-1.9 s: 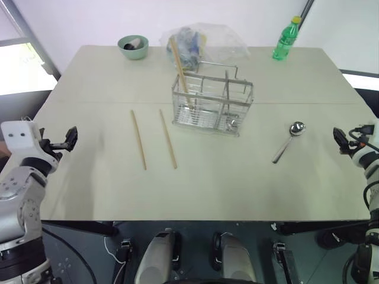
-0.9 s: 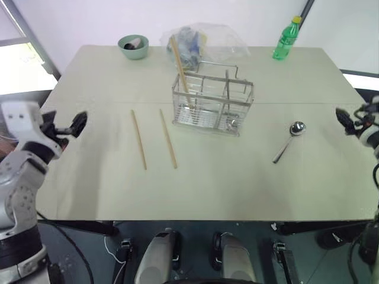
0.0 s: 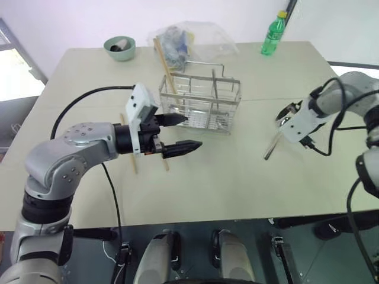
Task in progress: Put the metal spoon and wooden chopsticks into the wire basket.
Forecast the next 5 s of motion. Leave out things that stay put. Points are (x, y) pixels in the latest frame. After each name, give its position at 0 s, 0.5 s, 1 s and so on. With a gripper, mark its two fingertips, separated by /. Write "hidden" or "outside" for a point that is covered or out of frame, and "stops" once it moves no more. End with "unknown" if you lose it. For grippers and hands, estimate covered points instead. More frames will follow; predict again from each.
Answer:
metal spoon: (278, 138) (276, 138) (275, 137) (266, 138) (251, 115) (239, 68) (229, 77) (225, 97) stops
left gripper: (203, 143)/(188, 118) (201, 137)/(184, 112) (202, 130)/(184, 105) (200, 123)/(182, 99) (194, 108)/(176, 85) (194, 97)/(175, 74) (191, 86)/(171, 62) (152, 65)/(123, 57) (134, 98)/(108, 98) (137, 118)/(114, 119) (130, 119)/(120, 120)
right gripper: (277, 119)/(294, 134) (269, 127)/(287, 138) (272, 129)/(282, 135) (269, 131)/(274, 135) (251, 116)/(253, 117) (237, 76)/(239, 74) (226, 67)/(232, 59) (248, 42)/(258, 31) (252, 79)/(257, 60) (251, 102)/(254, 79) (251, 100)/(255, 78)

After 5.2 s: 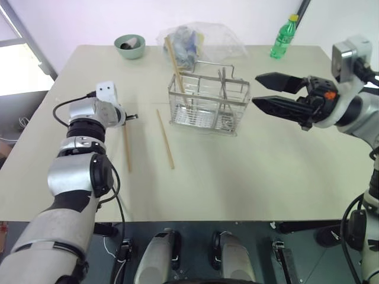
wooden chopstick: (127, 142) (144, 120) (166, 96) (188, 72) (203, 76) stops
wooden chopstick: (165, 139) (166, 139) (167, 139) (168, 139) (166, 138) (168, 138) (167, 139) (155, 134) (133, 86) (168, 11) (176, 32)
left gripper: (126, 120)/(122, 120) (146, 88)/(138, 88) (173, 52)/(159, 52) (200, 16)/(181, 17) (173, 20)/(148, 21) (161, 105)/(138, 107) (169, 118)/(152, 119) (155, 113)/(151, 113) (122, 86)/(118, 86) outside outside
right gripper: (251, 100)/(255, 78) (258, 93)/(264, 75) (267, 86)/(275, 70) (275, 79)/(286, 66) (269, 81)/(280, 67) (258, 81)/(269, 67) (258, 81)/(269, 69) (261, 85)/(273, 72) (265, 93)/(278, 79) (268, 91)/(282, 77) (273, 91)/(287, 77)

